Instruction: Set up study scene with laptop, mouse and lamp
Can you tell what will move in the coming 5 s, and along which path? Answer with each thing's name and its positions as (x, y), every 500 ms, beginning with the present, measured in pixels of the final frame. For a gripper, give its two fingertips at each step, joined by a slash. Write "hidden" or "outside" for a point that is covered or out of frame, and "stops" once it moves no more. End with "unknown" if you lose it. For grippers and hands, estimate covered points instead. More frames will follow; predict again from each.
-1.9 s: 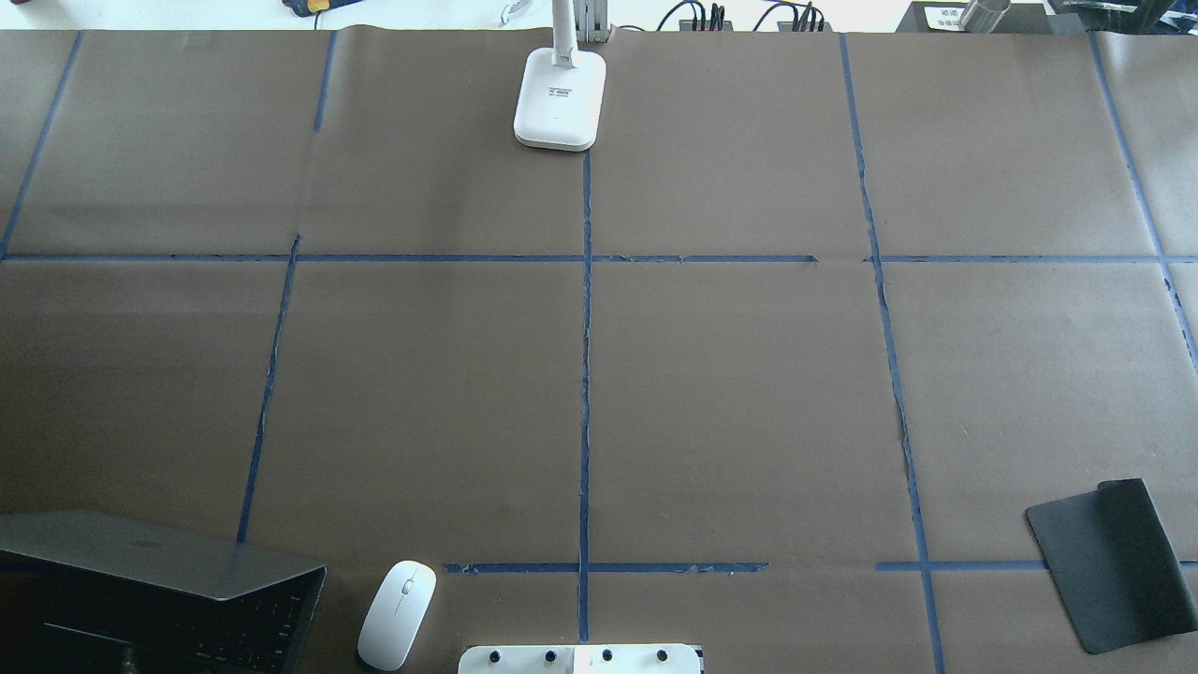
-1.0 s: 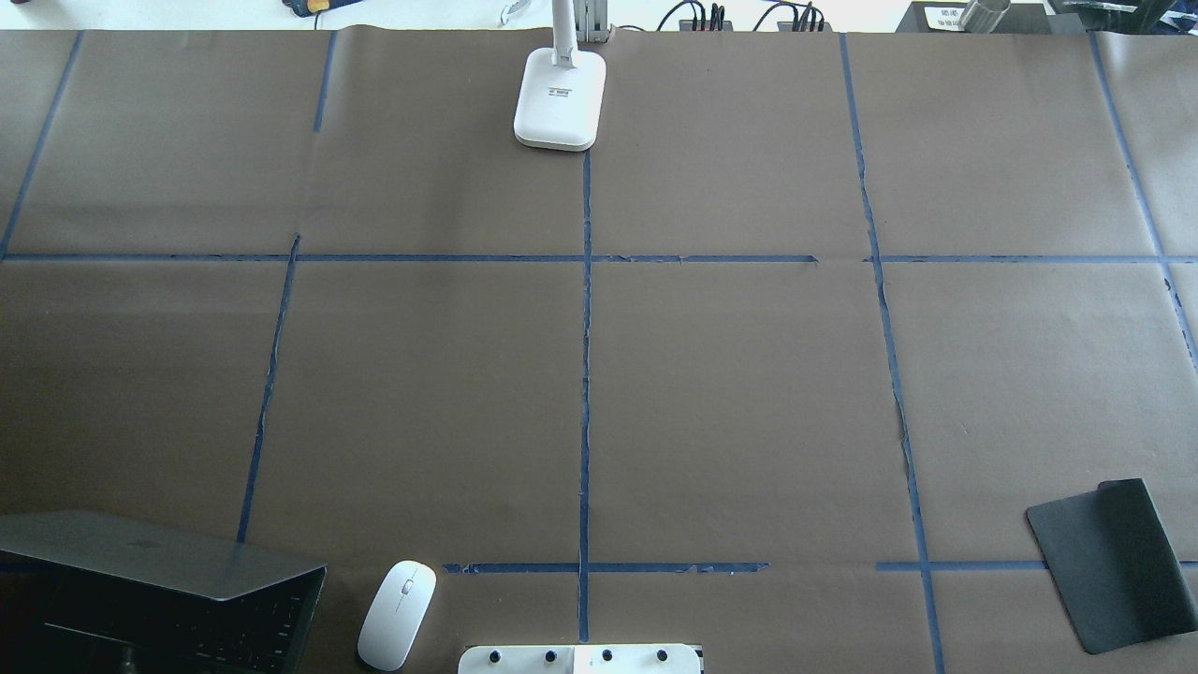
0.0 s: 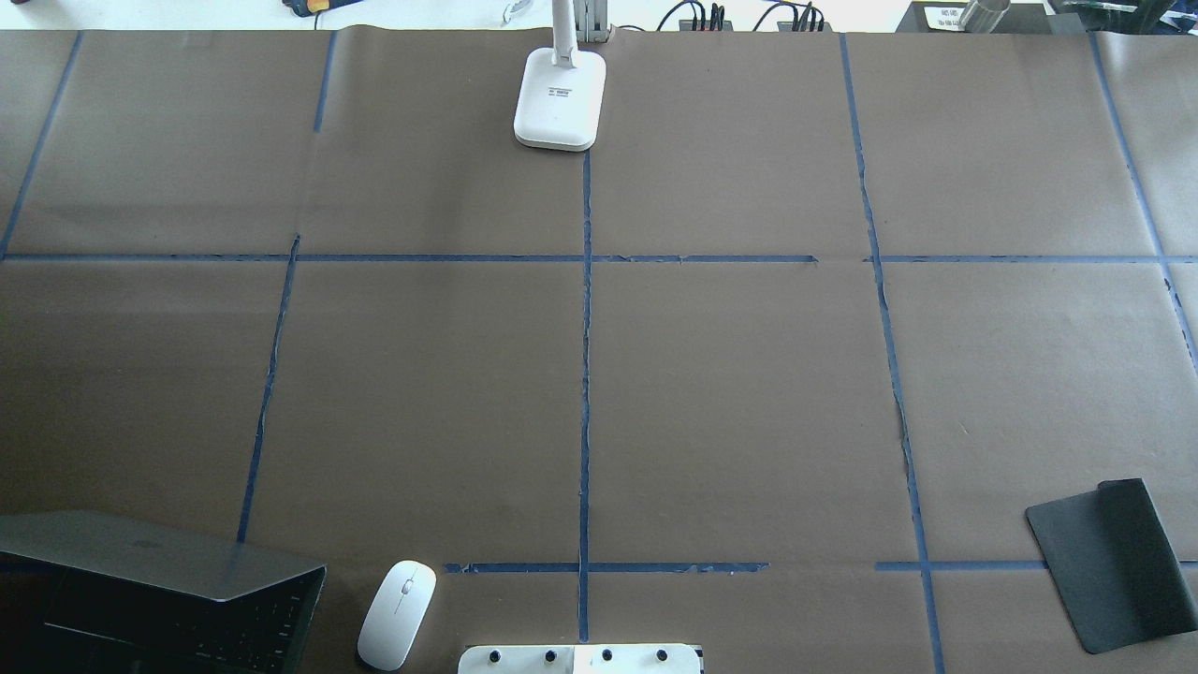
grey laptop: (150, 605) (150, 605) (150, 605) (150, 605) (150, 605) (150, 605) (150, 605) (150, 605) (150, 625) (157, 559) (205, 447)
robot's left gripper: outside outside outside outside (17, 555)/(75, 457) (47, 592)/(100, 493) (54, 615)/(106, 515) (64, 619)/(110, 532) (74, 551)/(78, 541) (30, 455)/(32, 449) (102, 329)/(102, 323)

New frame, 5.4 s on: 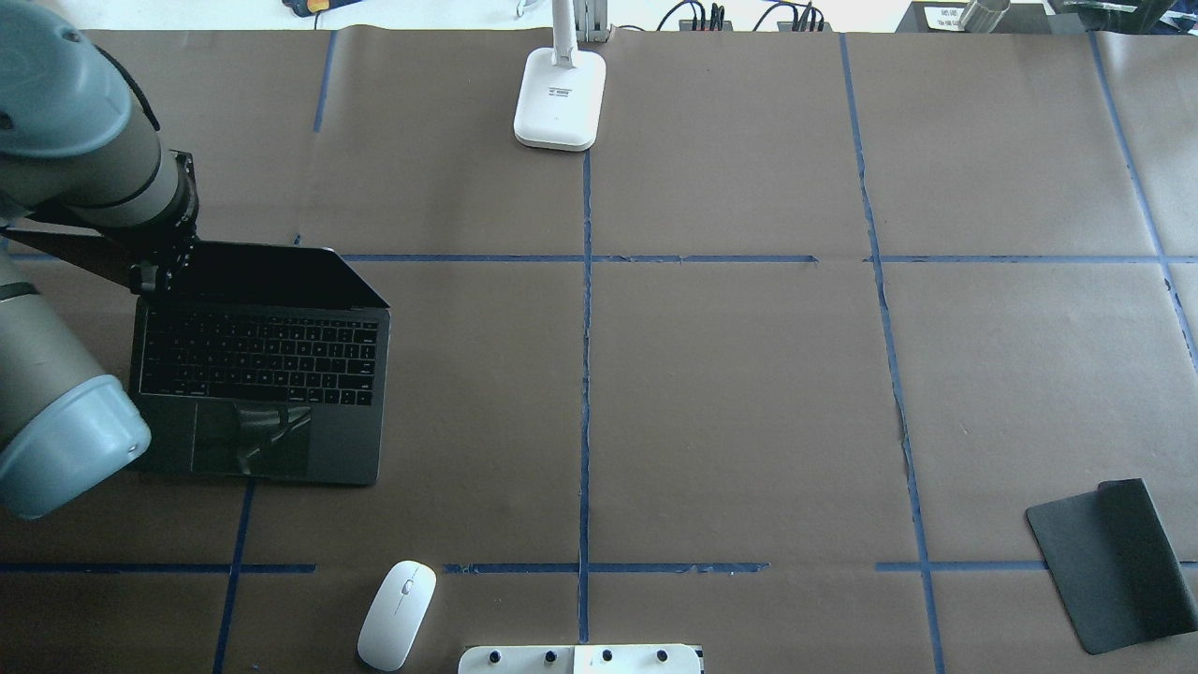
grey laptop: (245, 358) (347, 328) (448, 299) (530, 280) (566, 283) stops
robot's left gripper: (195, 250)/(195, 245) (307, 197)/(307, 192) (430, 174)/(430, 170) (527, 179)/(527, 174) (563, 183)/(562, 179) (568, 187)/(567, 174) (560, 210)/(560, 143) (453, 246)/(484, 166) (318, 305)/(385, 234) (270, 333)/(348, 268) (276, 340)/(355, 276)
robot's right gripper: outside outside outside outside outside outside outside outside outside (1126, 314)/outside (1132, 429)/outside

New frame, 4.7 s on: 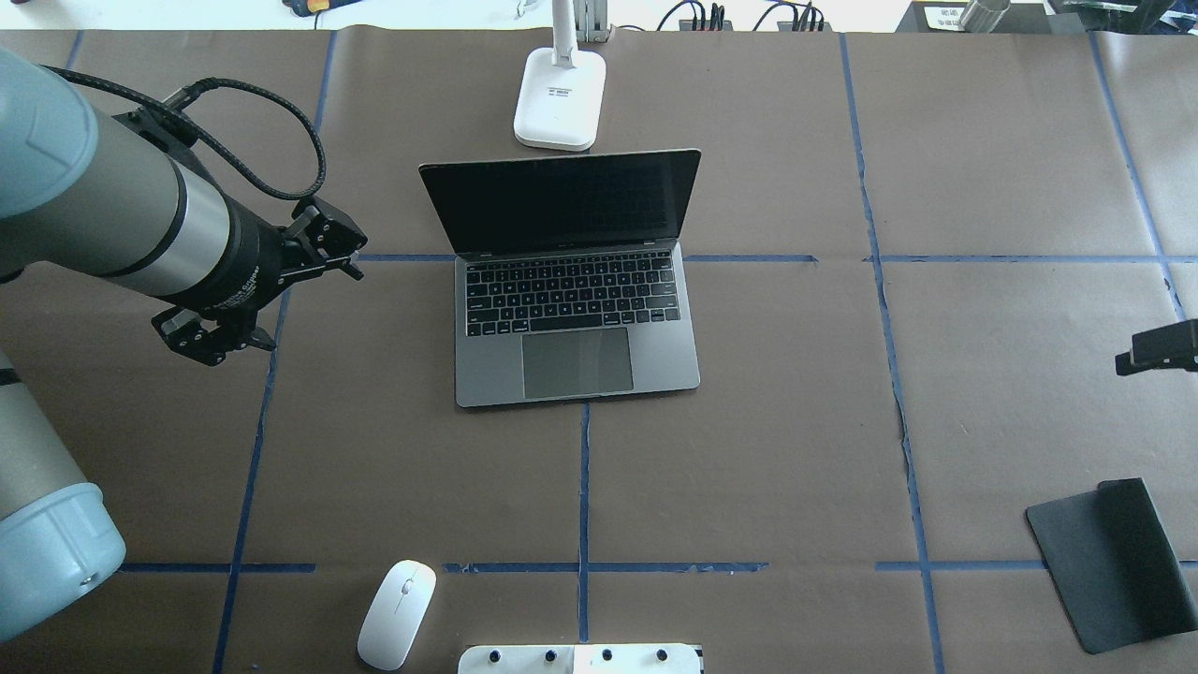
black mouse pad: (1114, 565) (1114, 565) (1114, 565) (1114, 565) (1114, 565) (1116, 565) (1117, 563) (1110, 551) (1065, 507) (979, 442) (881, 379)
robot's left gripper: (272, 336)/(351, 272) (283, 347)/(362, 284) (299, 370)/(380, 309) (304, 379)/(385, 318) stops
robot's right gripper: (1123, 366)/outside (1143, 457)/outside (1153, 514)/outside (1153, 559)/outside (1149, 578)/outside (1146, 581)/outside (1153, 577)/(1172, 574) (1155, 569)/(1156, 568) (1118, 530)/(1119, 530) (1024, 466)/(1025, 466) (890, 397)/(891, 397)

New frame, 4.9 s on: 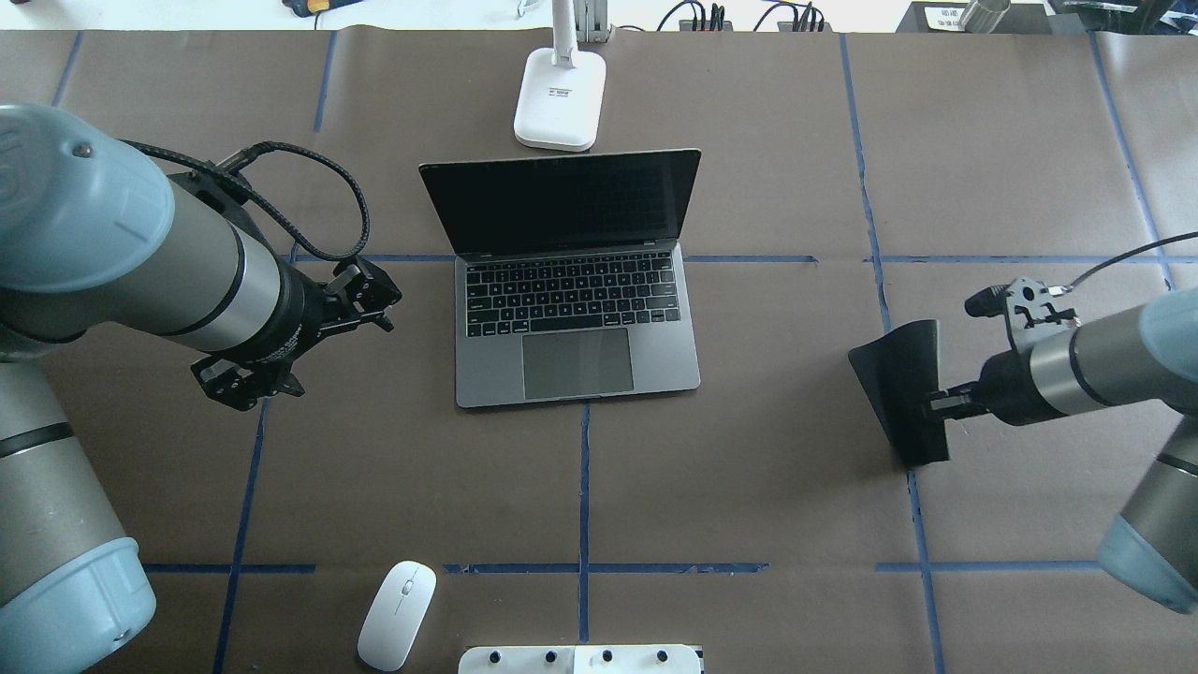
black mouse pad: (904, 391) (808, 338) (750, 308) (736, 299) (745, 307) (751, 313) stops
robot's left gripper: (301, 382)/(381, 323) (301, 378)/(381, 320) (300, 376)/(380, 317) (300, 375)/(380, 316) (300, 375)/(380, 316) (300, 375)/(380, 316) (300, 375)/(380, 316) (299, 375)/(380, 317) (305, 400)/(388, 346) (294, 444)/(382, 409) (286, 500)/(371, 493)
robot's right gripper: (921, 414)/(922, 413) (815, 359)/(816, 359) (747, 325)/(748, 325) (740, 314)/(741, 314) (771, 323)/(772, 323) (776, 327)/(777, 327) (770, 327)/(771, 327) (749, 322)/(793, 321) (765, 294)/(826, 295) (815, 258)/(877, 264) (894, 237)/(965, 236)

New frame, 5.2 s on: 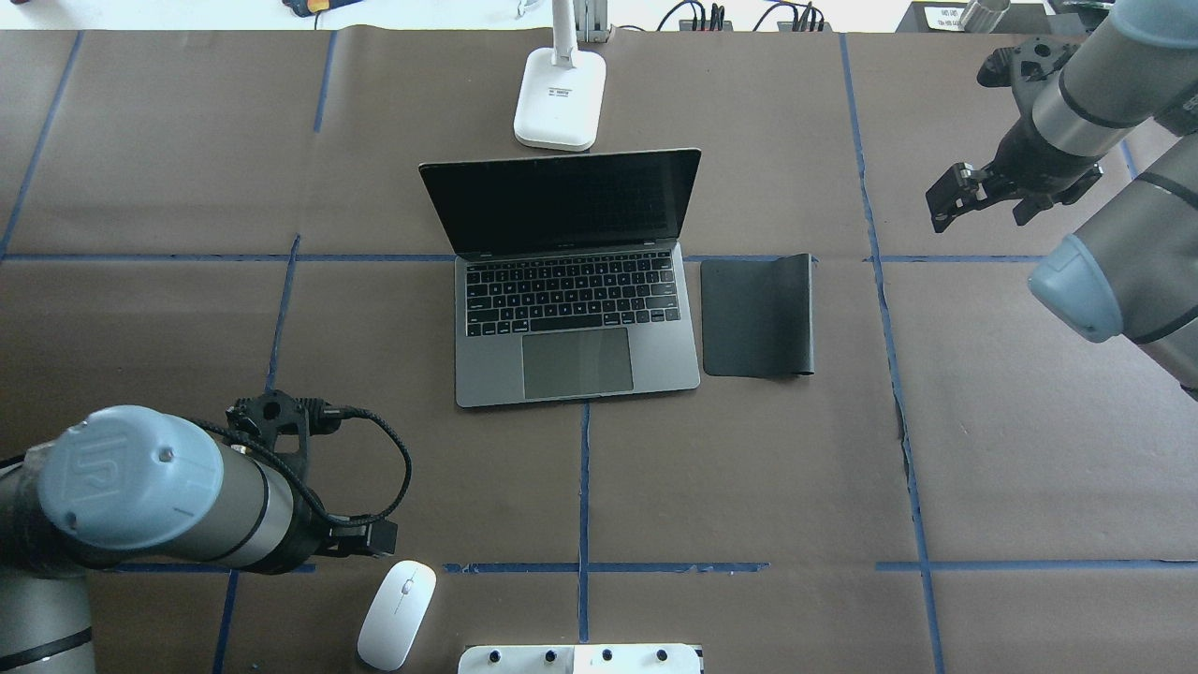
white computer mouse: (397, 614) (397, 614) (397, 614) (409, 596) (422, 578) (469, 530) (595, 423) (700, 353) (726, 337) (746, 325) (751, 321)
robot's left gripper: (296, 541)/(379, 542) (329, 588)/(407, 594) (362, 611)/(436, 615) (374, 615)/(438, 618) (385, 609)/(435, 610) (440, 537)/(492, 536) (568, 424)/(619, 419) (676, 350)/(726, 343) (731, 319)/(779, 311) stops
robot's right gripper: (941, 227)/(1016, 219) (1003, 226)/(1081, 209) (1007, 227)/(1085, 209) (1007, 227)/(1085, 209) (1007, 225)/(1086, 207) (1032, 232)/(1111, 212) (1148, 240)/outside outside outside outside outside

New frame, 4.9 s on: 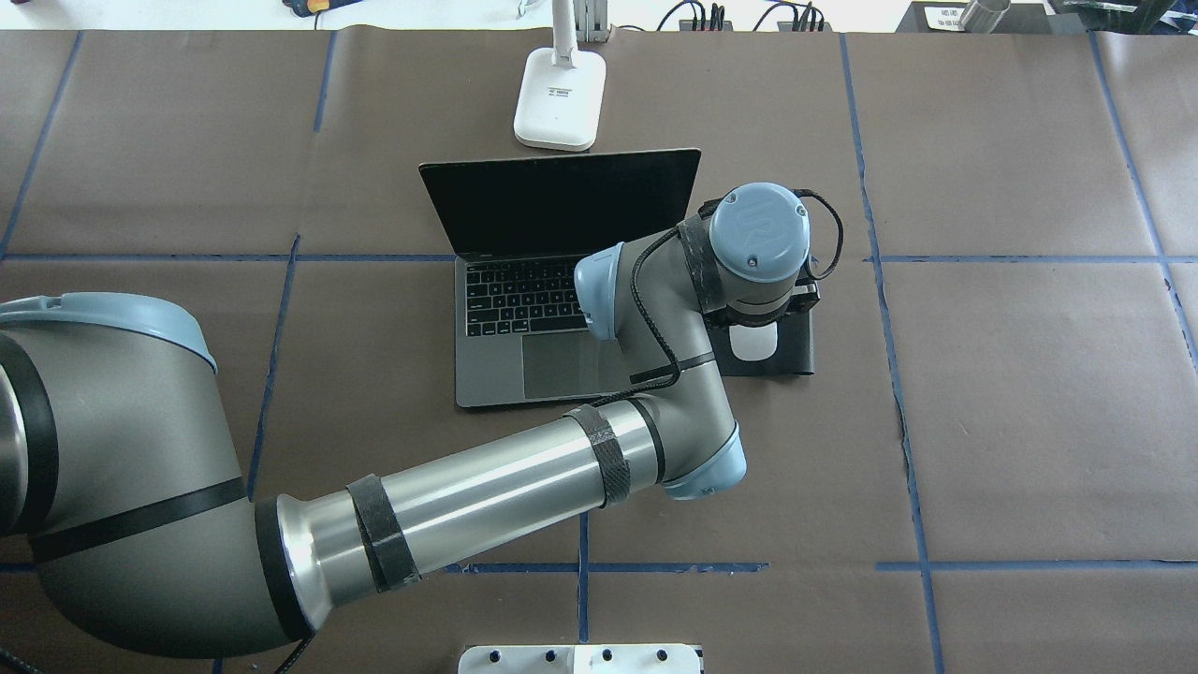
robot's left gripper: (727, 322)/(773, 314) (721, 323)/(776, 312) (718, 315)/(785, 298) (705, 302)/(773, 282) (604, 315)/(674, 292) (456, 331)/(528, 312) (278, 328)/(361, 323) (77, 313)/(169, 320) outside outside outside

